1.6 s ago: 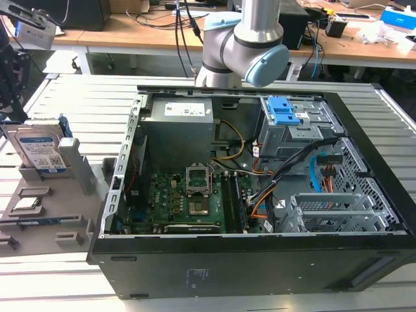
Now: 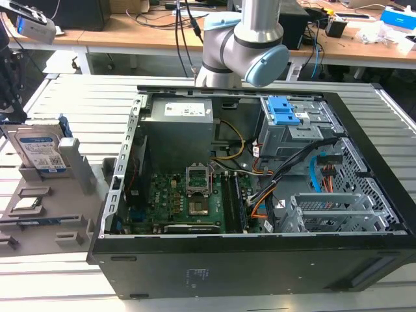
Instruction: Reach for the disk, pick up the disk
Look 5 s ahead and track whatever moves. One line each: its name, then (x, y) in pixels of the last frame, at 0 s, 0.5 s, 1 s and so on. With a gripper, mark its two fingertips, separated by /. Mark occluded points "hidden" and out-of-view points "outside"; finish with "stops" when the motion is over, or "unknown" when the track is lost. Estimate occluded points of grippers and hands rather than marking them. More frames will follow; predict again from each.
gripper: (17, 117)/(17, 118) (17, 118)/(17, 118) (17, 118)/(17, 118) (17, 118)/(17, 118) (17, 118)/(17, 118) (17, 118)/(17, 118) (19, 114)/(15, 122) (21, 107)/(11, 126) (22, 105)/(12, 124) (20, 104)/(9, 122) (21, 107)/(9, 125)

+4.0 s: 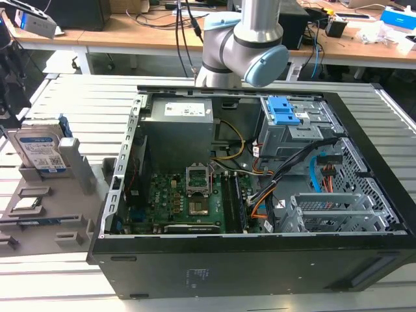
gripper: (22, 105)/(12, 124) (20, 104)/(9, 122) (21, 107)/(9, 125) (25, 107)/(13, 125) (23, 110)/(11, 128) (25, 116)/(13, 134) (26, 122)/(15, 140) (30, 127)/(18, 145) (30, 127)/(19, 145) (28, 132)/(22, 143) (28, 133)/(22, 143)

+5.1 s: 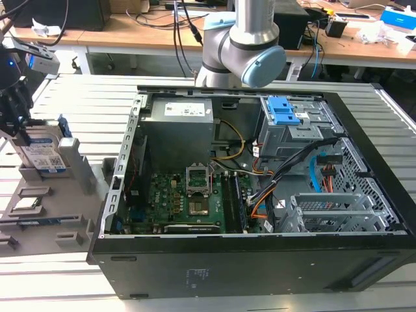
hard disk in blue caddy: (40, 149) (40, 149) (40, 149) (40, 147) (39, 145) (38, 143) (37, 140) (36, 137) (35, 133) (33, 130) (32, 127)
gripper: (28, 133)/(22, 143) (28, 133)/(23, 143) (28, 133)/(23, 143) (28, 133)/(23, 143) (26, 129)/(20, 139) (24, 126)/(18, 136) (23, 124)/(17, 133) (21, 120)/(15, 129) (20, 116)/(13, 126) (17, 112)/(11, 122) (15, 108)/(8, 118)

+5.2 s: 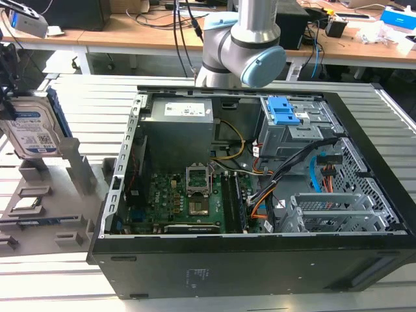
hard disk in blue caddy: (31, 125) (30, 121) (28, 117) (26, 113) (25, 108) (23, 104) (22, 99) (20, 93) (18, 88) (16, 82) (13, 76)
gripper: (14, 107)/(7, 116) (12, 102)/(5, 112) (10, 98)/(3, 108) (7, 93)/outside (4, 88)/outside (2, 83)/outside outside outside outside outside outside

